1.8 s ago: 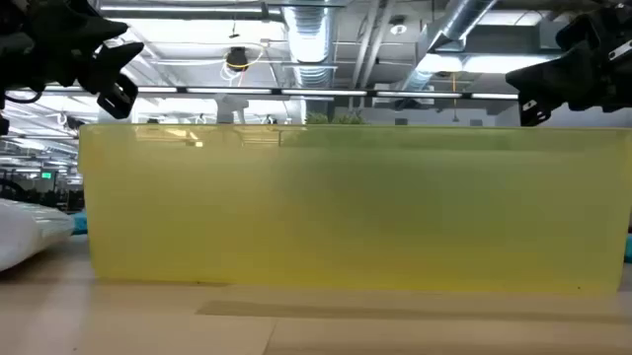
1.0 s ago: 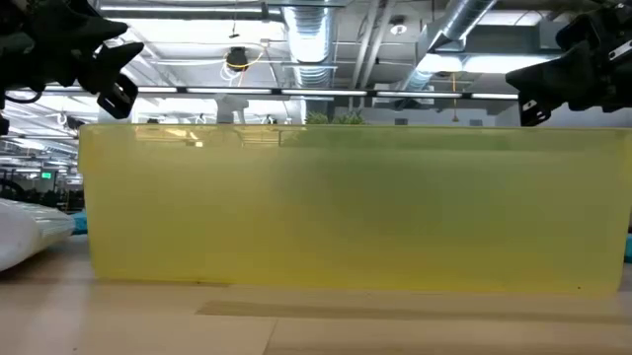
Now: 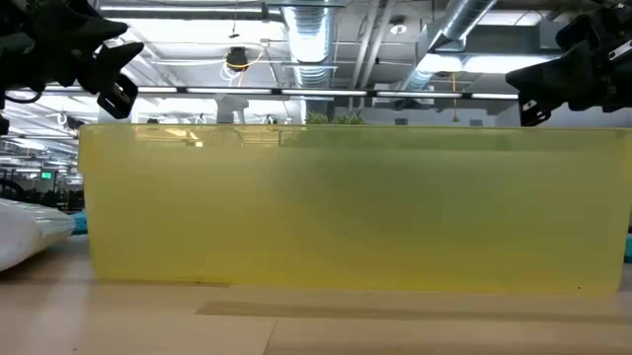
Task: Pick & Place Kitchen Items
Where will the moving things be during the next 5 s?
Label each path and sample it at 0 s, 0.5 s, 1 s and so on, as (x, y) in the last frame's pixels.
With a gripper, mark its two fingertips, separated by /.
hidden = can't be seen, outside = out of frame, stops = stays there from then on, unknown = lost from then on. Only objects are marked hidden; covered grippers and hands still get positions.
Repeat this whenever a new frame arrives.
robot's left gripper: (141, 47)/(127, 32) (141, 47)/(127, 32) (141, 47)/(127, 32) outside outside outside outside outside outside outside outside
robot's right gripper: (508, 76)/(508, 76) (508, 76)/(508, 76) (507, 77)/(507, 77) (511, 32)/(511, 32) outside outside/(521, 4) outside/(512, 34) outside/(482, 24) (482, 1)/(486, 47) (575, 62)/(608, 94) outside

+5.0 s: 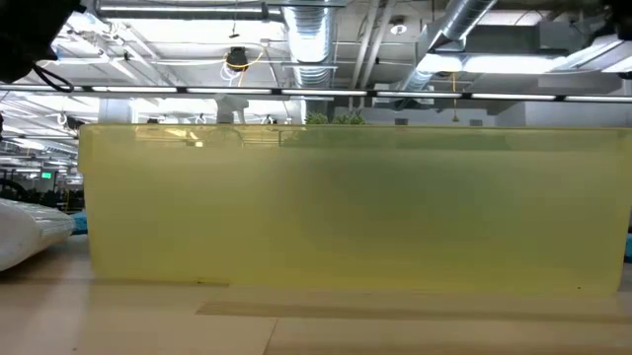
robot's right gripper: outside outside outside outside outside outside outside (607, 108)/(627, 120) (594, 57)/(606, 72) outside outside

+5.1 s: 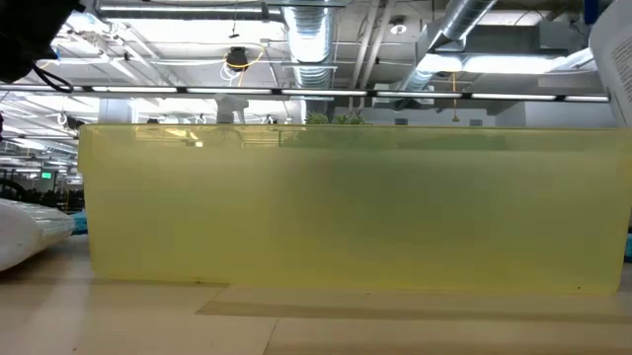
white spray bottle with teal liquid: (620, 59) (630, 12) (594, 36) (538, 24) (471, 20) (442, 39) (430, 69) (434, 97) (429, 108) (436, 113) (429, 122)

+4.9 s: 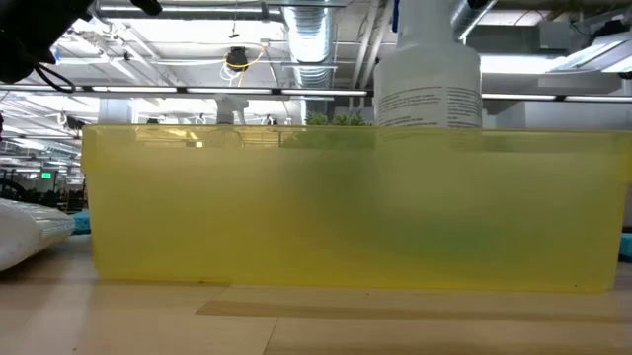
robot's right gripper: outside outside outside outside/(488, 12) (502, 45)/(494, 64) (540, 91)/(553, 107) (628, 158)/outside outside outside outside outside

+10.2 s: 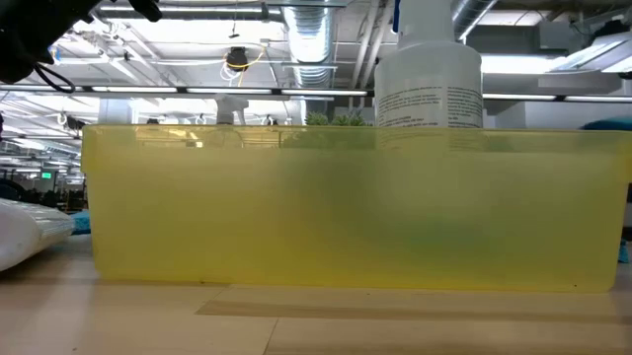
blue sponge: (622, 251) (622, 251) (622, 251) (622, 251) (625, 252) (626, 252) (626, 252) (626, 253) (626, 254) (627, 245) (629, 209)
robot's right gripper: outside (629, 135)/(629, 135) outside outside outside outside outside outside outside outside outside

